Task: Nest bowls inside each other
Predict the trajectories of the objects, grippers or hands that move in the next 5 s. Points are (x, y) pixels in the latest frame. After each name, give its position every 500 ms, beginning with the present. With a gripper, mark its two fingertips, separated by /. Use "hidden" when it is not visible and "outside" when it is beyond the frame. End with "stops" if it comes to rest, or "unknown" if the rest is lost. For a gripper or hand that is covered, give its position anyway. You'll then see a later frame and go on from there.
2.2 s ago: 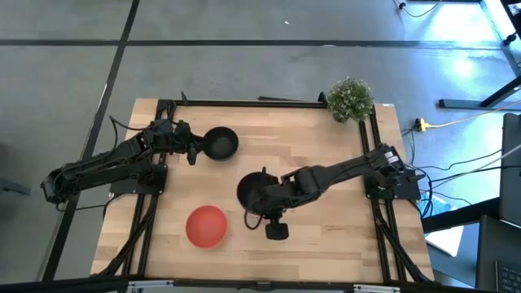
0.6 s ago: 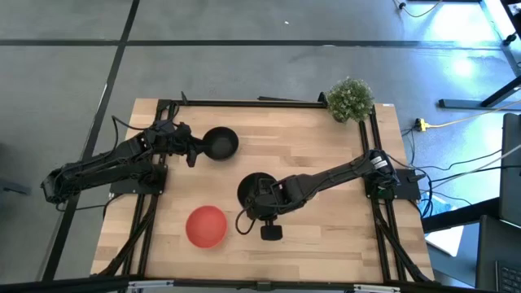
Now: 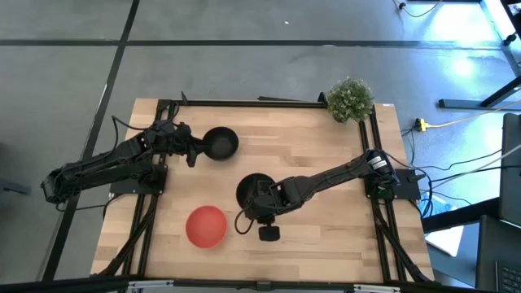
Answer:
robot's left gripper: (208, 143)/(210, 147) (208, 143)/(210, 147) (208, 143)/(210, 147) (207, 139)/(210, 144) (209, 135)/(212, 140) (213, 129)/(216, 134) (212, 129)/(216, 134) (215, 130)/(219, 134) (212, 127)/(216, 131) (209, 127)/(214, 131) (209, 129)/(213, 133)
robot's right gripper: (256, 218)/(256, 214) (255, 220)/(255, 210) (244, 201)/(244, 189) (239, 174)/(240, 161) (252, 159)/(254, 146) (275, 142)/(276, 129) (297, 148)/(300, 137) (304, 159)/(306, 149) (309, 163)/(311, 154) stops

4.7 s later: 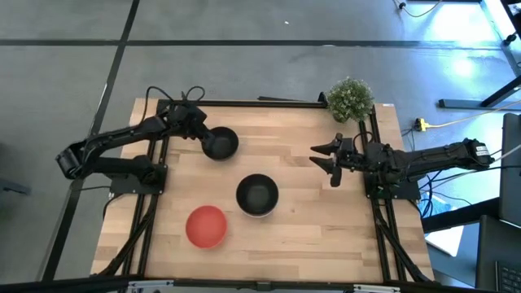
black bowl: (220, 143) (220, 143) (220, 143) (221, 143) (221, 143) (218, 146) (220, 151) (230, 157) (240, 163) (249, 182) (254, 190)
robot's left gripper: (209, 130)/(214, 134) (208, 128)/(212, 132) (206, 132)/(211, 136) (206, 132)/(211, 136) (204, 135)/(208, 138) (206, 136)/(207, 137) (209, 137)/(209, 137) (221, 120)/(221, 120) (236, 143)/(236, 143) (249, 162)/(249, 162) (256, 169)/(256, 169)

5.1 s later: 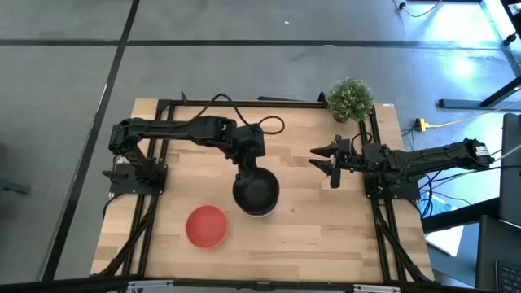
robot's left gripper: (256, 168)/(256, 168) (260, 172)/(260, 172) (261, 171)/(261, 173) (260, 169)/(261, 175) (260, 160)/(261, 166) (242, 134)/(243, 141) (223, 139)/(226, 145) (211, 149)/(213, 155) (204, 167)/(203, 173) (195, 171)/(192, 178) (187, 178)/(182, 184)

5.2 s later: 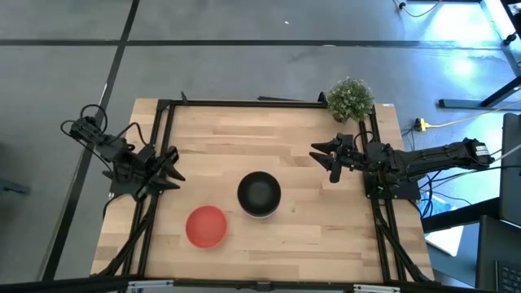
robot's left gripper: (185, 181)/(180, 187) (185, 180)/(180, 186) (185, 180)/(180, 186) (192, 182)/(189, 188) (194, 191)/(192, 196) (197, 203)/(196, 208) (198, 210)/(198, 215) (197, 205)/(197, 211) (196, 209)/(197, 215) (196, 211)/(197, 215) (199, 210)/(199, 210)

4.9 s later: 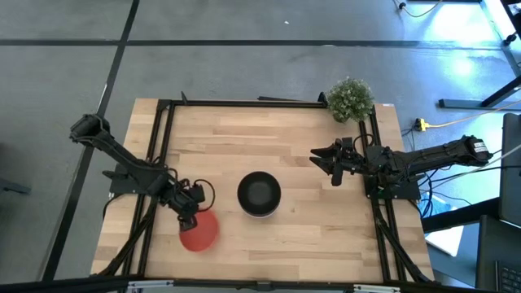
red bowl: (199, 230) (209, 218) (217, 190) (231, 191) (246, 192) (256, 194) (259, 195) stops
robot's left gripper: (198, 211)/(198, 211) (207, 200)/(207, 200) (212, 169)/(212, 169) (234, 169)/(234, 169) (250, 169)/(250, 169) (252, 174)/(252, 174) (257, 175)/(258, 176) (258, 175)/(260, 180) (264, 153)/(265, 160) (244, 113)/(247, 120) (224, 109)/(228, 117)
robot's right gripper: (310, 158)/(311, 151) (310, 160)/(311, 153) (310, 163)/(310, 155) (310, 165)/(310, 157) (309, 167)/(309, 159) (309, 168)/(309, 160) (309, 169)/(309, 161) (309, 171)/(309, 162) (309, 171)/(309, 163) (310, 171)/(309, 163) (315, 161)/(315, 152)

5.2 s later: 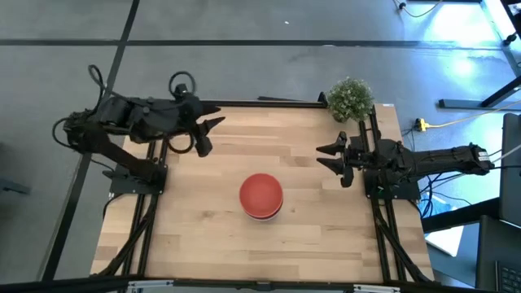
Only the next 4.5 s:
robot's left gripper: (220, 110)/(223, 117) (212, 122)/(215, 128) (206, 131)/(209, 137) (200, 129)/(202, 134) (200, 123)/(202, 125) stops
robot's right gripper: (317, 159)/(317, 149) (317, 155)/(317, 146) (316, 150)/(317, 141) (316, 134)/(320, 126) (320, 121)/(326, 114) (324, 116)/(330, 110) (327, 121)/(333, 115) (337, 117)/(341, 110) (339, 119)/(343, 112) (333, 129)/(337, 122)

